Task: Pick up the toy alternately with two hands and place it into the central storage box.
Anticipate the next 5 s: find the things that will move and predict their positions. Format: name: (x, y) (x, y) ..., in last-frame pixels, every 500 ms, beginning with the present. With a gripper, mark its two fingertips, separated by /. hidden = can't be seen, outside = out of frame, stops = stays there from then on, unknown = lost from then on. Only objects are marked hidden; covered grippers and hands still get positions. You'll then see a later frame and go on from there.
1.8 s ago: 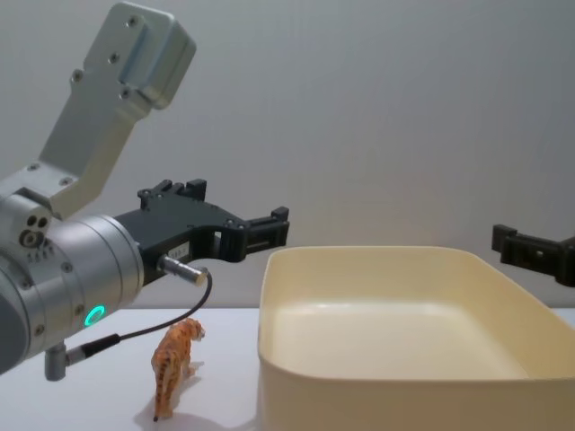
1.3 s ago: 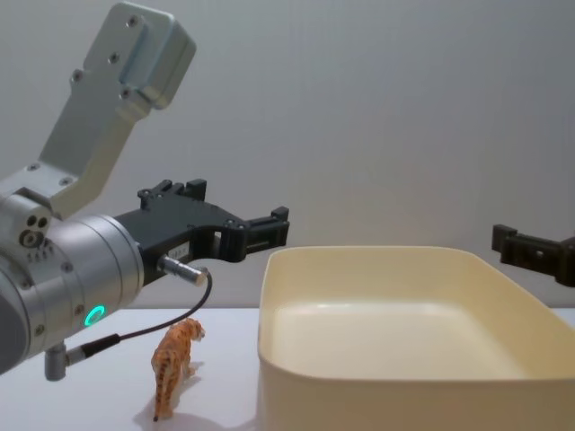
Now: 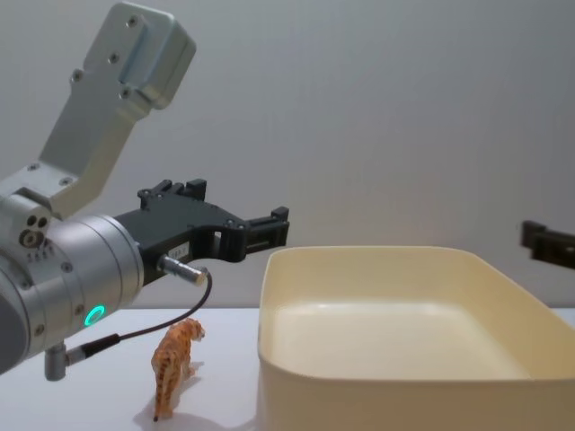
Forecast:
tan toy cow: hidden hidden hidden hidden hidden hidden hidden hidden (569, 165) (503, 273) (432, 349)
robot's right gripper: (519, 230)/outside outside outside outside outside outside outside outside (555, 178)/outside (488, 221)/(517, 218) (447, 247)/(506, 237)

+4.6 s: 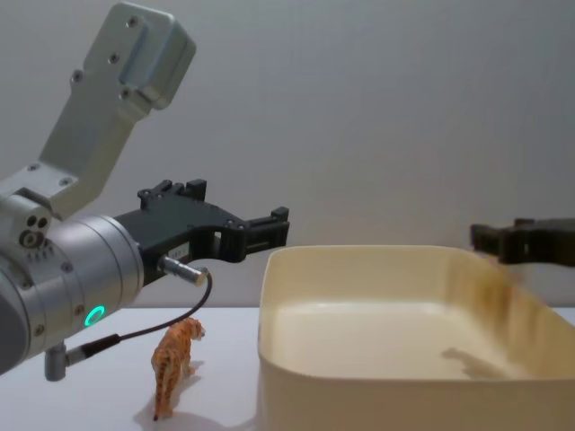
tan toy cow: (490, 300) (418, 362) (418, 362) (418, 362) (418, 362) (418, 362) (418, 362) (418, 362) (418, 362) (418, 362) (409, 363)
black toy panther: hidden hidden hidden hidden hidden hidden hidden hidden hidden (534, 222) (502, 318)
robot's right gripper: (477, 229)/(511, 224) (448, 242)/(514, 231) (552, 189)/outside outside outside outside outside outside outside (545, 216)/(568, 214) (476, 258)/(509, 251)

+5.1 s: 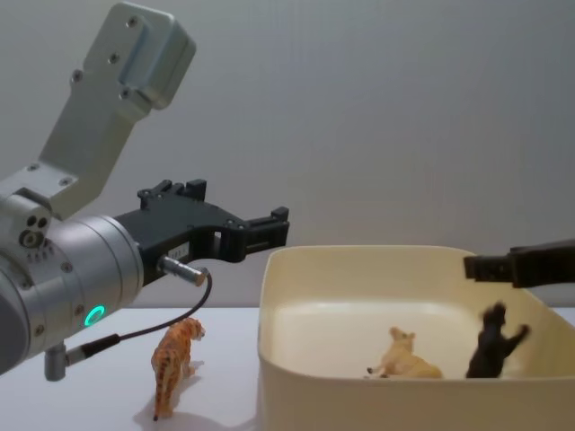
orange toy tiger: (175, 361) (175, 361) (175, 361) (175, 361) (175, 361) (175, 361) (175, 361) (173, 361) (169, 355) (181, 318) (215, 243)
black toy panther: (491, 350) (462, 356) stops
robot's left gripper: (198, 193)/(274, 221) (198, 193)/(274, 221) (198, 200)/(275, 226) (179, 238)/(257, 256) (156, 263)/(233, 277) (143, 295)/(219, 308) (127, 331)/(204, 339) (132, 353)/(197, 354) (147, 358)/(183, 357) (152, 322)/(175, 323) (181, 228)/(203, 230)
robot's right gripper: (466, 265)/(506, 256) (480, 254)/(548, 240) (563, 222)/outside outside outside stops

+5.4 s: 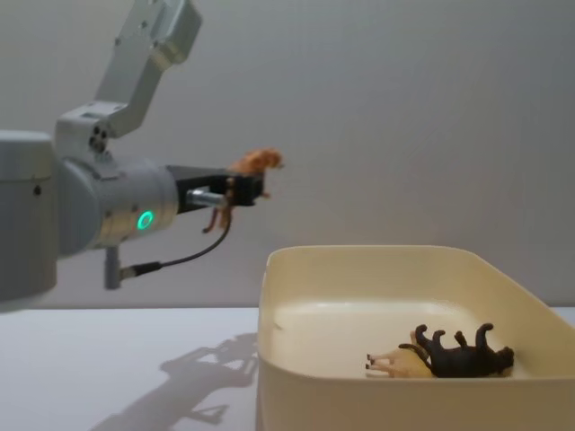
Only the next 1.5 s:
orange toy tiger: (242, 182) (309, 188) (340, 333) (329, 334)
robot's left gripper: (232, 181)/(253, 184) (300, 187)/(319, 191) (334, 217)/(366, 228) (333, 223)/(391, 247)

